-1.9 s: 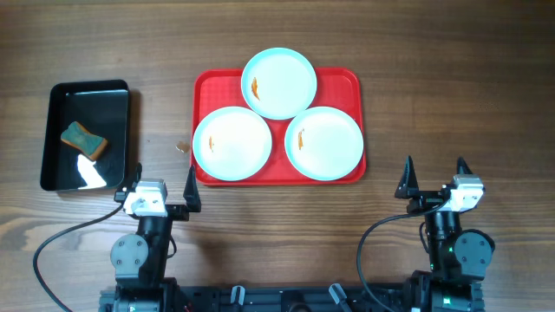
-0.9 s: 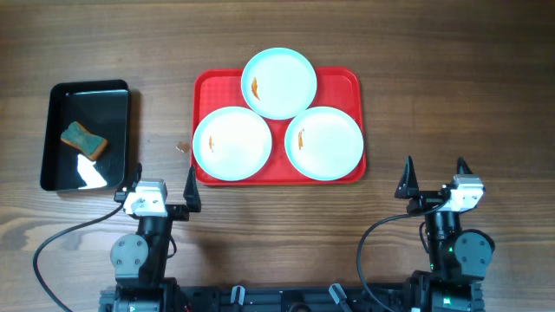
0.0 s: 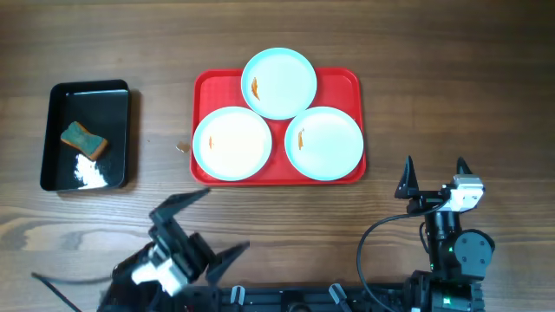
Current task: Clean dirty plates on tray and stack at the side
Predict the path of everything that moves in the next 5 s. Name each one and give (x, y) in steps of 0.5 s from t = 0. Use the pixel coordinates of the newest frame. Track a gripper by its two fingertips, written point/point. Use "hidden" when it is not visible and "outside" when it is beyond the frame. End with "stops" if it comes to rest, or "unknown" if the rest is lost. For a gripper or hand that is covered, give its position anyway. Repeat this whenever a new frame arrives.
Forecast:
robot's left gripper: (208, 191)/(245, 238) (156, 103)/(202, 113) (78, 107)/(111, 74) (65, 124)/(96, 93) (79, 160)/(100, 134) (93, 146)/(96, 142) (74, 145)/(95, 120) (74, 145)/(91, 125) (73, 145)/(79, 139) (79, 148)/(83, 144) (93, 153)/(99, 146)

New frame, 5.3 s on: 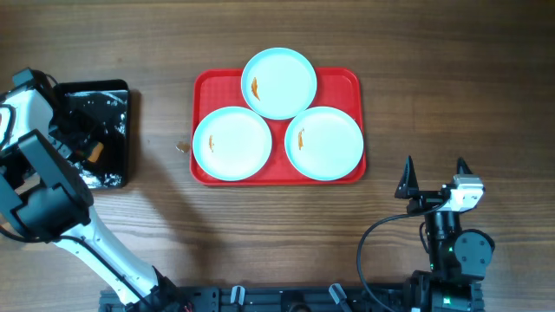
green and orange sponge: (84, 145) (85, 145) (87, 145) (88, 144) (90, 141) (92, 137) (87, 125) (82, 120) stops
robot's left gripper: (87, 158)/(106, 137) (79, 143)/(90, 131) (80, 160)/(106, 133) (96, 154)/(104, 145) (90, 144)/(90, 144) (97, 136)/(98, 136) (85, 118)/(85, 118) (90, 122)/(90, 122) (85, 118)/(85, 118) (84, 113)/(84, 112) (86, 112)/(86, 112)

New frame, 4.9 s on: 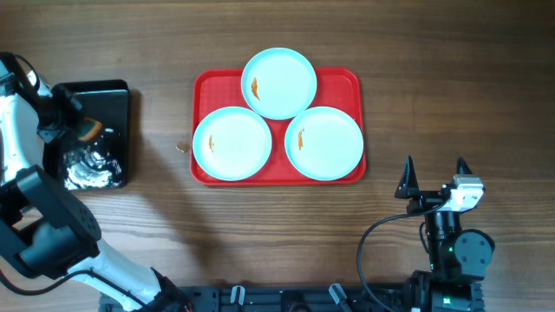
green and orange sponge: (80, 121) (80, 108) (77, 95) (57, 95) stops
robot's left gripper: (83, 117)/(83, 117) (84, 112)/(84, 112) (81, 89)/(81, 89) (59, 91)/(59, 91) stops
robot's right gripper: (409, 157)/(457, 158) (409, 157)/(457, 158) (409, 157)/(457, 158) (409, 157)/(457, 158) (409, 157)/(457, 158) (422, 150)/(446, 154) (414, 162)/(438, 142) (369, 147)/(380, 112) (358, 104)/(379, 80) (295, 118)/(337, 94) (277, 107)/(320, 93)

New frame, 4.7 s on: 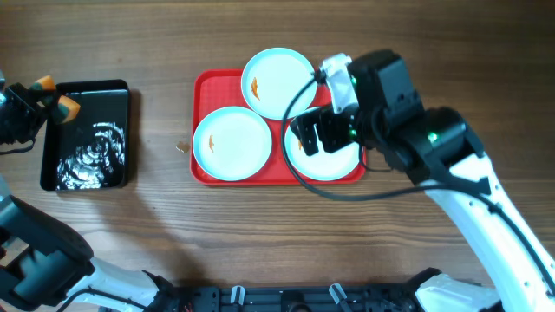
green and orange sponge: (56, 98) (56, 98) (56, 98) (56, 98) (56, 98) (56, 98) (56, 98) (62, 71) (71, 88) (82, 99) (85, 124)
robot's left gripper: (59, 95)/(59, 95) (59, 95)/(59, 95) (59, 95)/(59, 95) (59, 95)/(59, 95) (59, 95)/(59, 95) (59, 95)/(59, 95) (59, 96)/(59, 96) (64, 67)/(65, 67) (65, 73)/(65, 73) (83, 97)/(83, 97) (87, 122)/(87, 122)
robot's right gripper: (293, 125)/(335, 105) (275, 108)/(317, 96) (264, 122)/(305, 111) (263, 113)/(288, 107) (266, 119)/(279, 116) (264, 129)/(277, 127) (266, 135)/(273, 134) (270, 136)/(270, 136) stops

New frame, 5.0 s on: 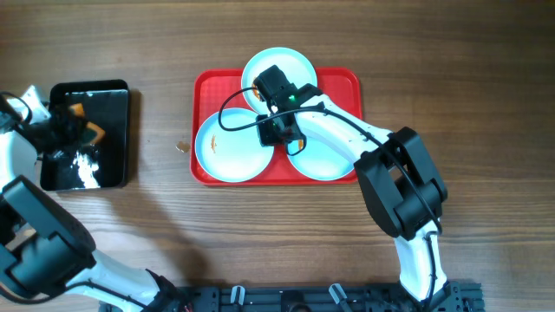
green and orange sponge: (85, 124) (152, 105) (211, 119) (234, 138) (221, 139) (207, 135) (231, 135) (216, 140) (212, 141) (218, 141) (230, 138)
robot's left gripper: (87, 122)/(87, 122) (132, 82)/(132, 82) (229, 121)/(229, 121) (244, 138)/(244, 138) (211, 139)/(211, 139) (205, 130)/(205, 130) (238, 134)/(238, 134) (206, 136)/(208, 136) (205, 137)/(213, 136) (213, 138)/(213, 138) (237, 136)/(237, 136)

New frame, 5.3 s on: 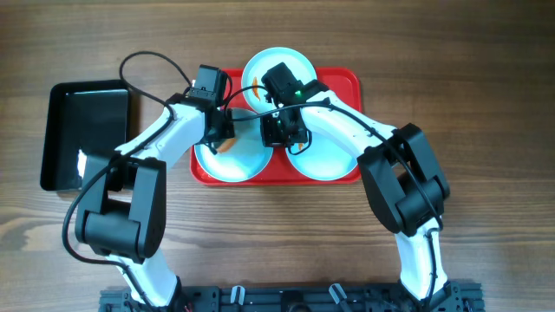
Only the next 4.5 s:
green and orange sponge: (221, 136) (199, 142) (196, 137) (194, 131) (209, 126) stops
light blue plate: (233, 145) (237, 145) (256, 100) (271, 79) (276, 67) (285, 92) (377, 71) (379, 88) (384, 88) (398, 88)
light blue plate: (279, 83) (278, 83) (288, 76) hidden (288, 76) stops
robot's left gripper: (216, 133)/(216, 133) (190, 135)/(190, 135) (191, 131)/(191, 131) (194, 124)/(194, 124) (207, 120)/(207, 120) stops
robot's right gripper: (272, 143)/(272, 143) (276, 142)/(276, 142) (302, 81)/(303, 81) (302, 62)/(302, 62) (305, 54)/(305, 54) (314, 77)/(315, 77) (418, 91)/(419, 91) (383, 87)/(408, 105) (325, 85)/(328, 85) (349, 95)/(349, 95)

